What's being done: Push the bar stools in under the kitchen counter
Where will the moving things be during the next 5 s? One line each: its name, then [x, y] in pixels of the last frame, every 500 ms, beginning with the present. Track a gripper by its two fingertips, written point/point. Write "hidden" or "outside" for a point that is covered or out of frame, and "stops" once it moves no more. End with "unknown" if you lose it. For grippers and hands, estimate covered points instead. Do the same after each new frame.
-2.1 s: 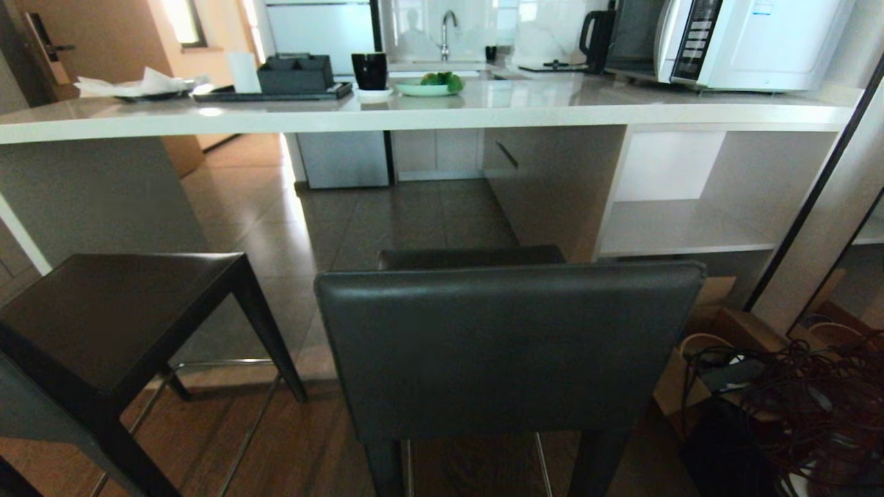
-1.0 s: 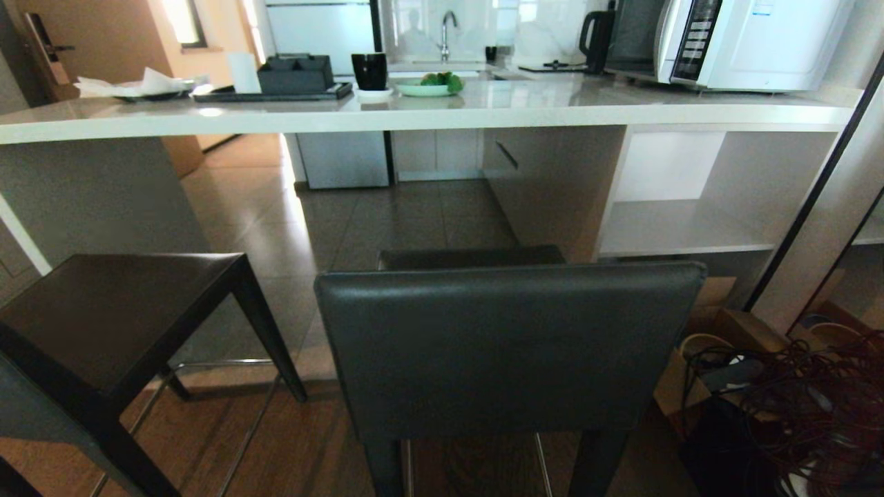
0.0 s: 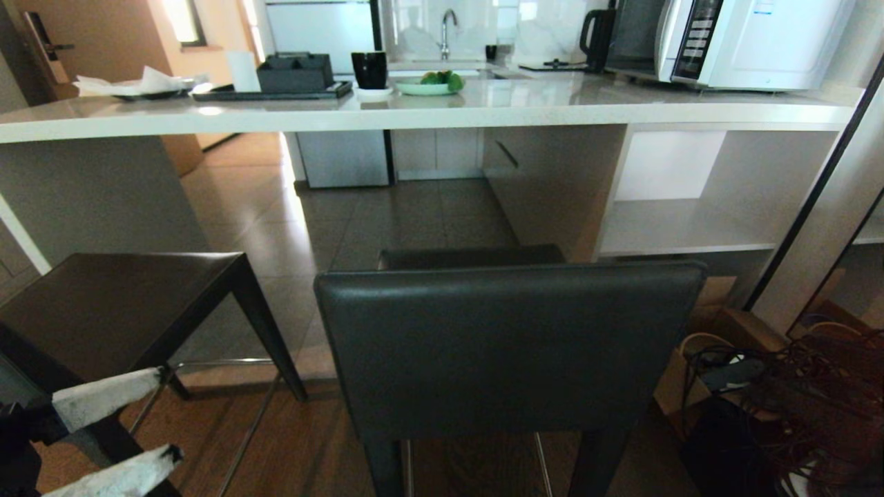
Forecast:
dark leather bar stool: [503, 364] [503, 364] [503, 364] [503, 364] [504, 363] [508, 359] [511, 355] [509, 346] [487, 337] [477, 330] [472, 324]
robot's left gripper: [171, 356]/[179, 440] [152, 385]/[106, 484] [212, 374]/[187, 459] [287, 305]/[300, 349] [321, 311]/[336, 356] [341, 305]/[359, 347] [369, 291]/[393, 330] [381, 288]/[409, 322] [390, 303]/[421, 338] [380, 283]/[410, 312] [374, 274]/[405, 298]
robot's right gripper: [778, 357]/[815, 315] [859, 348]/[861, 307] [806, 399]/[771, 340] [739, 337]/[720, 301] [684, 338]/[665, 300] [666, 341]/[648, 304] [624, 324]/[618, 291] [601, 320]/[599, 287] [565, 301]/[571, 271] [555, 293]/[567, 265] [551, 286]/[565, 261]

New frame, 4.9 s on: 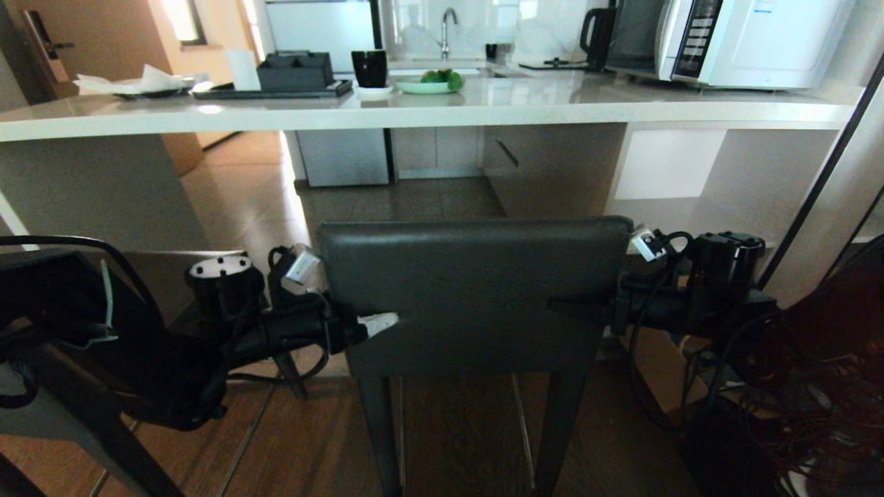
dark leather bar stool: [472, 326] [472, 319] [467, 315] [463, 316] [462, 315] [463, 312] [464, 309] [466, 306] stops
robot's left gripper: [373, 277]/[404, 301] [375, 268]/[407, 289] [372, 275]/[405, 296] [391, 297]/[425, 326] [387, 294]/[420, 320] [370, 271]/[403, 289] [368, 262]/[403, 285] [363, 269]/[401, 290] [363, 270]/[402, 293] [365, 253]/[403, 276] [367, 252]/[405, 275]
robot's right gripper: [552, 290]/[565, 264] [549, 281]/[564, 256] [539, 275]/[558, 251] [524, 271]/[544, 246] [522, 278]/[542, 251] [533, 295]/[553, 268] stops

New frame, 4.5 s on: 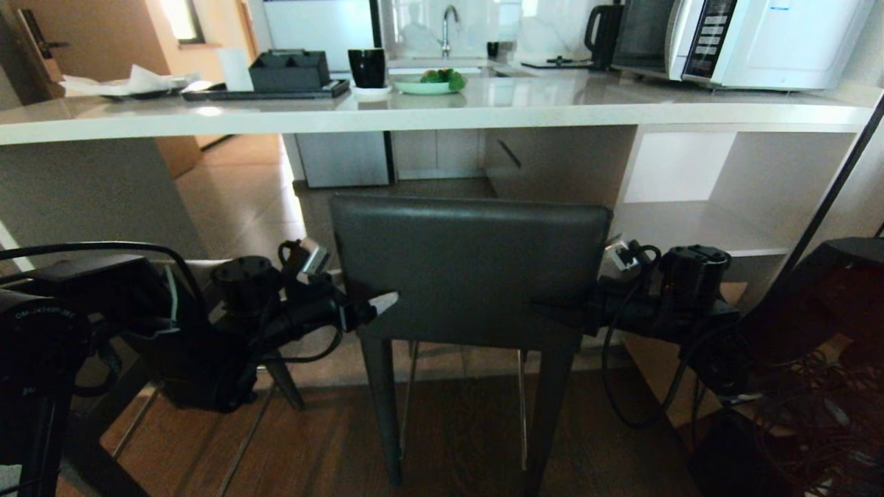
dark leather bar stool: [468, 306] [470, 303] [471, 300] [473, 296] [478, 289] [477, 286] [477, 280] [475, 274] stops
robot's left gripper: [365, 254]/[404, 277] [366, 252]/[405, 275] [373, 252]/[411, 277] [382, 250]/[421, 276] [382, 242]/[420, 267] [375, 236]/[412, 257] [378, 234]/[415, 254] [380, 233]/[416, 252] [380, 230]/[416, 249] [366, 237]/[403, 257] [340, 252]/[380, 272]
robot's right gripper: [534, 291]/[554, 266] [534, 290]/[554, 264] [535, 291]/[555, 265] [541, 271]/[568, 252] [542, 259]/[571, 242] [536, 260]/[566, 242] [536, 253]/[568, 237] [536, 246]/[569, 232] [537, 244]/[572, 231] [561, 241]/[596, 230] [605, 234]/[643, 225]

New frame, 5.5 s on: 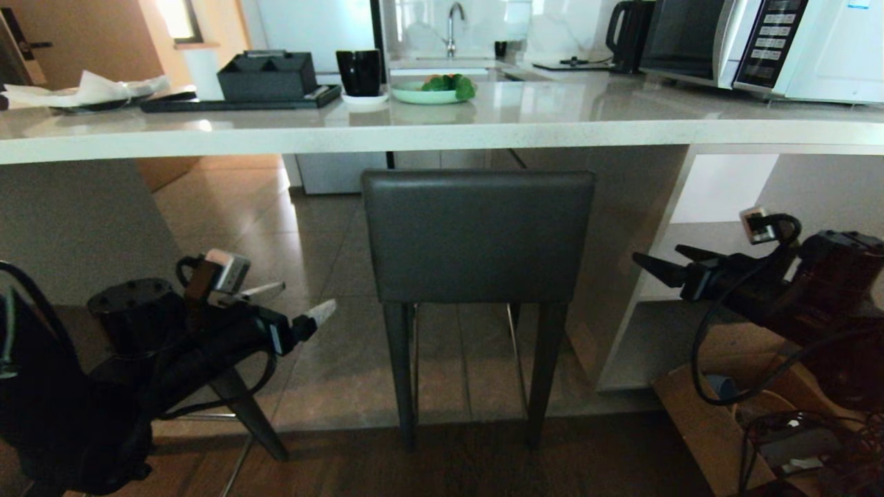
robot's left gripper: [293, 271]/[345, 289] [168, 309]/[252, 309] [16, 323]/[134, 307] outside/[5, 389] outside outside outside outside outside outside outside
robot's right gripper: [640, 240]/[683, 232] [727, 242]/[797, 243] [852, 287]/outside outside outside outside outside outside outside outside outside

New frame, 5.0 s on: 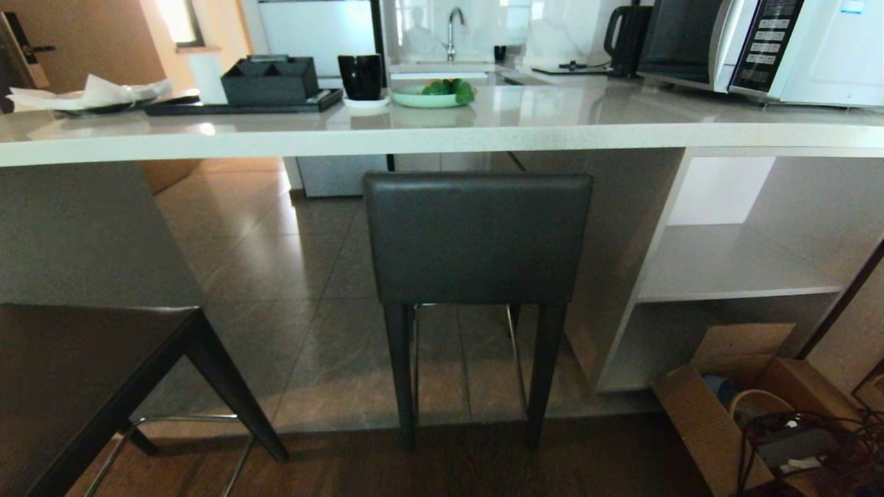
dark leather bar stool: [477, 271] [472, 257] [468, 243] [502, 243] [536, 243] [565, 242] [567, 235] [566, 230] [580, 229] [610, 228] [646, 227]

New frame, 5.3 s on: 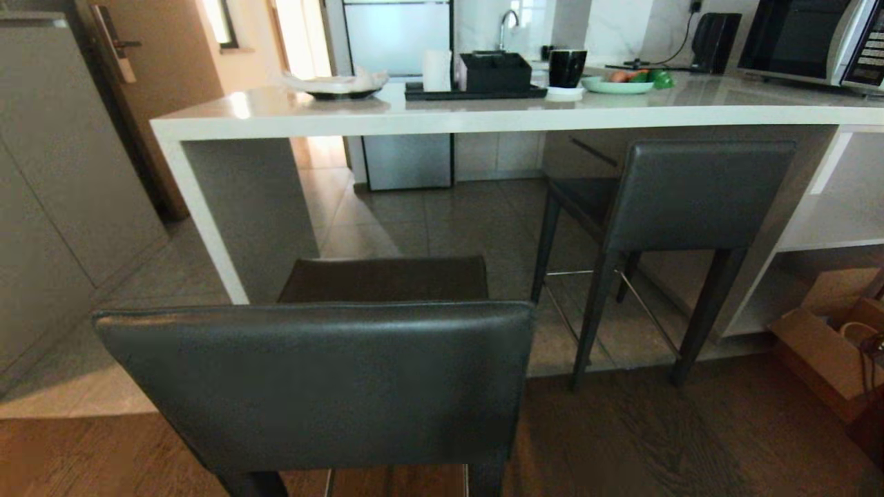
dark leather bar stool: [668, 226] [702, 225] [713, 225] stops

